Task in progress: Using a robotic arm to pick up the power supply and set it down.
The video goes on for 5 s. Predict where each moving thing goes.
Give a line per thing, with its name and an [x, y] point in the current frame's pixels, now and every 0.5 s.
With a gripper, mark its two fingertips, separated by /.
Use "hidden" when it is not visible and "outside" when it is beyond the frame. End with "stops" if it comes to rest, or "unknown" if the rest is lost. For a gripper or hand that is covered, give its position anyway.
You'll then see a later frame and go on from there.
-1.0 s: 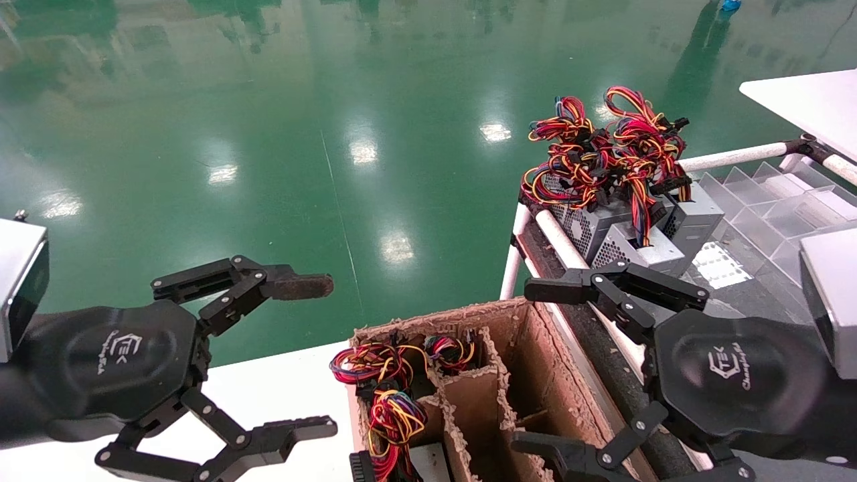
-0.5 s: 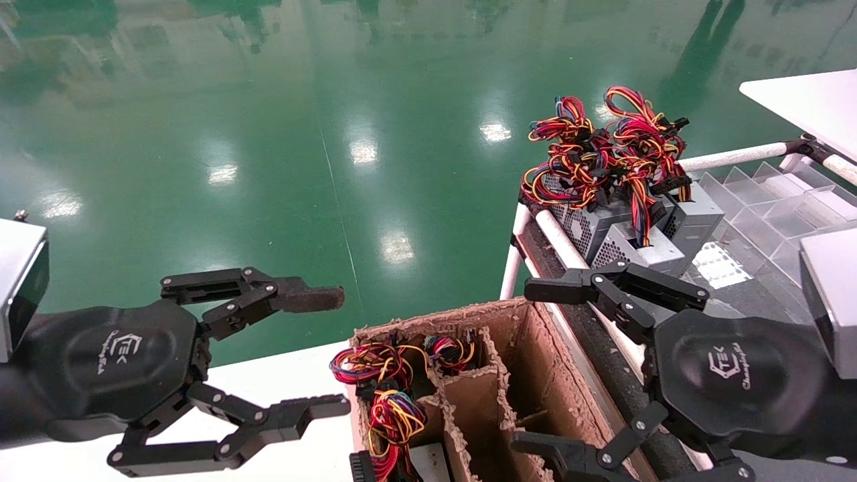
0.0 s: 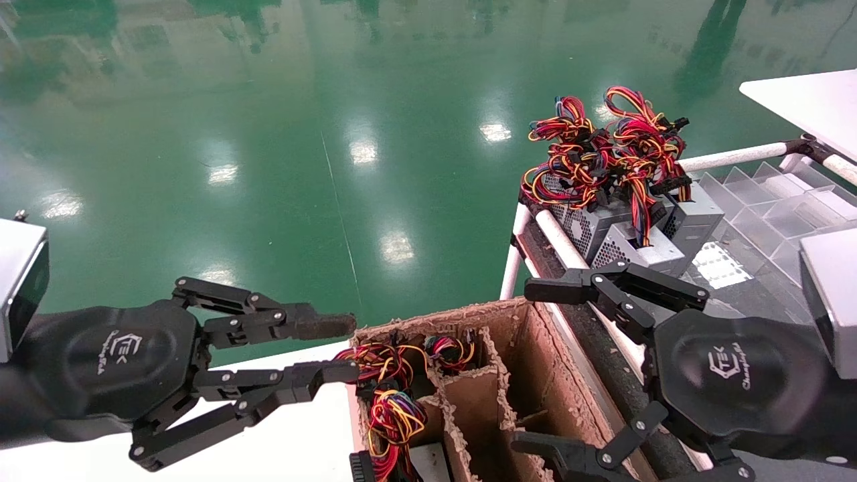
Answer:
grey power supply with coloured cables: [412, 455] [412, 455] [412, 455] [412, 455] [412, 455] [412, 455] [412, 455] [412, 455] [415, 439] [436, 402] [526, 299]
robot's left gripper: [355, 380]/[352, 320] [358, 356]/[357, 341] [358, 355]/[358, 342] [356, 377]/[353, 321] [344, 411]/[340, 296] [334, 430]/[330, 285] stops
robot's right gripper: [542, 444]/[545, 325] [542, 444]/[545, 325] [542, 410]/[550, 314] [522, 395]/[535, 319] [445, 398]/[459, 331] [404, 455]/[416, 384] [411, 474]/[420, 414] [410, 453]/[416, 421] [415, 429]/[417, 420] [447, 353]/[448, 346] [567, 221]/[569, 214]

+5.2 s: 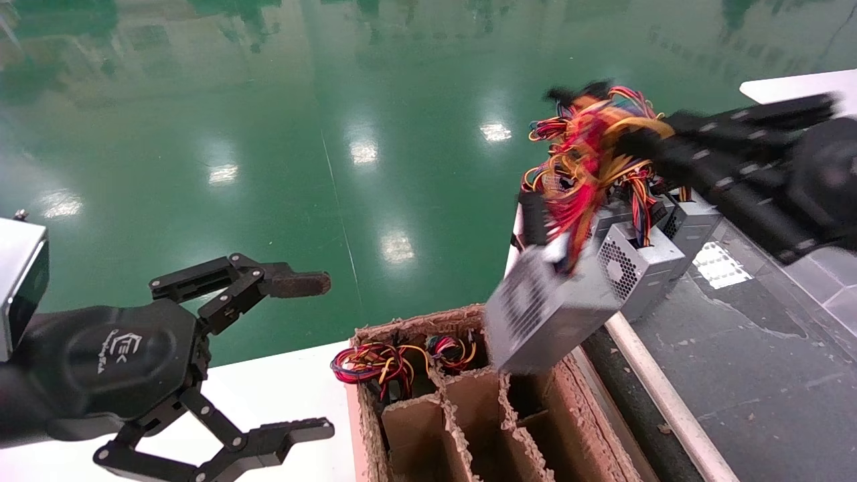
grey power supply with coloured cables: [562, 257] [708, 273] [755, 288] [709, 261] [694, 254] [679, 247] [673, 245] stops
robot's right gripper: [639, 183]/[641, 176] [818, 180]/[822, 174] [837, 197]/[841, 193] [764, 161]/[768, 158] [711, 156]/[714, 152] [687, 155]/[691, 151] [680, 171]/[685, 165] [687, 166]/[703, 147] [671, 154]/[702, 110] [632, 198]/[661, 139] [597, 256]/[617, 186]

